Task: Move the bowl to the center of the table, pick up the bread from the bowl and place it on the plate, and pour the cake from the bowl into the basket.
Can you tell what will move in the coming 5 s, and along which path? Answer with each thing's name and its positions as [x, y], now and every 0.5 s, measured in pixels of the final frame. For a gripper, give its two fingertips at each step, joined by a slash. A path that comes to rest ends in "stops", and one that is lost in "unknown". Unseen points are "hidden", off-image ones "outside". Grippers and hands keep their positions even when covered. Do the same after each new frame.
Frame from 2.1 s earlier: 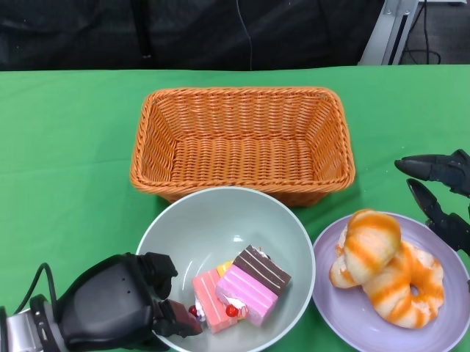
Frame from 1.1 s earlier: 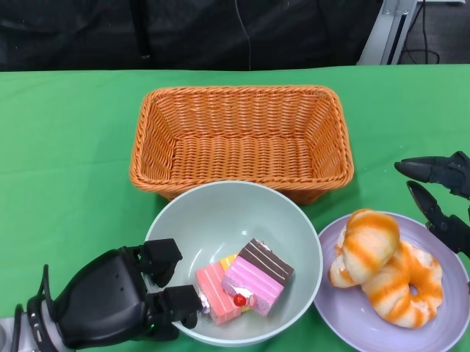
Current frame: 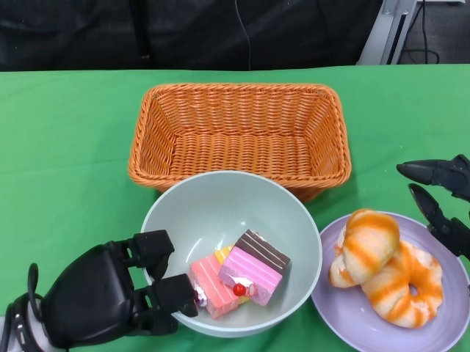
pale green bowl: [231, 254] [232, 259] [232, 253] [234, 241] [234, 229] [238, 213] [243, 186] [245, 150] [247, 114] [246, 101] [253, 83]
magenta striped cake slice: [250, 276] [251, 282] [254, 276] [261, 263] [263, 250] [269, 234] [276, 208] [278, 171] [281, 135] [279, 118] [283, 96]
chocolate striped cake slice: [261, 256] [264, 260] [268, 252] [275, 235] [277, 221] [282, 204] [289, 178] [288, 141] [288, 105] [285, 90] [290, 69]
salmon pink striped cake slice: [214, 287] [214, 293] [217, 288] [229, 280] [233, 271] [239, 258] [246, 234] [246, 199] [247, 163] [247, 148] [255, 129]
yellow striped cake slice: [234, 274] [234, 279] [238, 275] [248, 266] [253, 257] [260, 243] [267, 218] [269, 183] [271, 148] hidden hidden
left gripper: [178, 326]/[195, 312] [177, 333]/[197, 320] [178, 331]/[191, 320] [187, 330]/[191, 319] [191, 322]/[194, 308] [198, 312]/[199, 295] [207, 289]/[206, 271] [215, 256]/[213, 233] [223, 222]/[219, 196] [228, 207]/[223, 176] [239, 188]/[230, 152]
right gripper: [409, 184]/[397, 168] [412, 183]/[401, 163] [413, 183]/[403, 163] [411, 181]/[400, 163] [409, 182]/[398, 163] [407, 182]/[396, 163] [401, 184]/[390, 166] [391, 193]/[379, 177] [381, 202]/[367, 187] [376, 202]/[363, 190] [374, 202]/[360, 191]

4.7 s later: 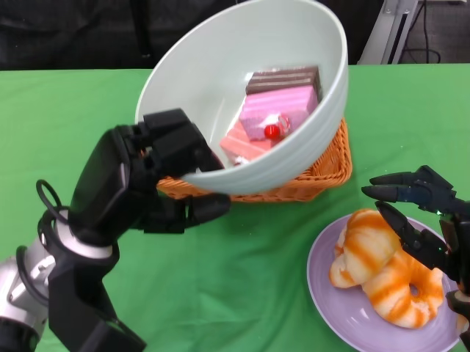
pale green bowl: [245, 98] [258, 73] [270, 65] [288, 66] [295, 67] [287, 62] [271, 60] [256, 61] [250, 59] [245, 55] [240, 51]
magenta striped cake slice: [278, 114] [287, 84] [291, 81] [295, 88] hidden hidden hidden [258, 165] stops
chocolate striped cake slice: [283, 87] [294, 58] [301, 59] [309, 70] hidden hidden hidden [271, 155] stops
salmon pink striped cake slice: [247, 144] [261, 119] [263, 115] hidden hidden hidden hidden hidden hidden hidden [179, 160]
left gripper: [230, 202]/[224, 170] [246, 179]/[233, 140] [255, 166]/[241, 122] [264, 154]/[246, 104] [269, 138]/[246, 86] [262, 119]/[235, 74] [241, 99]/[215, 66] [224, 94]/[199, 67] [214, 88]/[191, 65] [205, 79]/[184, 60] [195, 70]/[176, 56]
right gripper: [375, 202]/[361, 190] [373, 202]/[359, 191] [370, 204]/[357, 193] [367, 206]/[354, 195] [366, 208]/[353, 196] [366, 208]/[353, 196] [366, 208]/[353, 197] [367, 210]/[354, 199] [367, 210]/[355, 200] [366, 212]/[354, 202] [366, 213]/[352, 204]

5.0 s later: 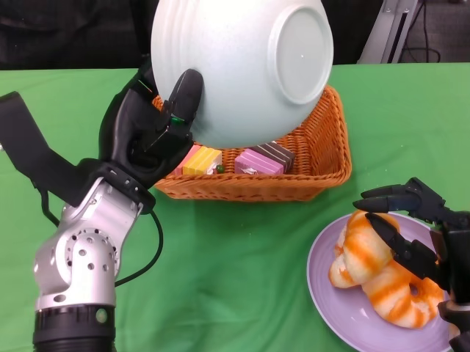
pale green bowl: [240, 51] [233, 57] [227, 64] [216, 74] [202, 87] [193, 118] [184, 155] [175, 191] [184, 219] [192, 247] [199, 263]
left gripper: [195, 70]/[176, 56] [205, 102]/[182, 74] [214, 135]/[187, 93] [210, 162]/[192, 126] [197, 187]/[196, 170] [181, 219]/[184, 204] [166, 252]/[168, 237] [150, 286]/[152, 269] [149, 311]/[154, 298] [148, 336]/[156, 326] [144, 343]/[154, 337]
right gripper: [366, 213]/[352, 204] [366, 213]/[353, 204] [366, 213]/[353, 204] [366, 212]/[354, 202] [367, 209]/[355, 199] [367, 205]/[354, 195] [367, 202]/[354, 192] [366, 198]/[354, 188] [367, 198]/[355, 189] [368, 199]/[355, 189] [369, 202]/[357, 192]

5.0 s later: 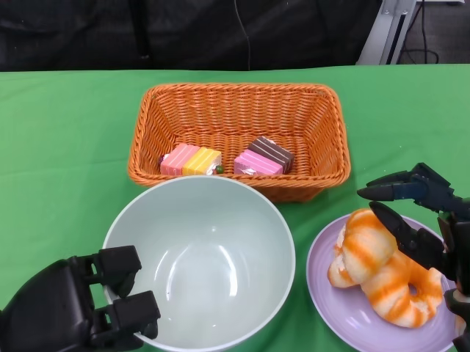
pale green bowl: [199, 263] [193, 265] [187, 263] stops
left gripper: [144, 343]/[154, 337] [145, 340]/[158, 332] [147, 343]/[162, 335] [151, 344]/[175, 331] [157, 350]/[201, 302] [160, 346]/[207, 259] [161, 314]/[195, 209] [168, 226]/[172, 143] [164, 196]/[158, 131] [155, 199]/[155, 157] [145, 202]/[152, 182]
right gripper: [369, 202]/[357, 192] [372, 201]/[359, 191] [371, 201]/[360, 191] [370, 200]/[358, 190] [370, 200]/[358, 190] [369, 201]/[358, 191] [367, 203]/[356, 192] [370, 203]/[358, 192] [375, 197]/[363, 187] [379, 190]/[362, 184] [383, 184]/[361, 181]

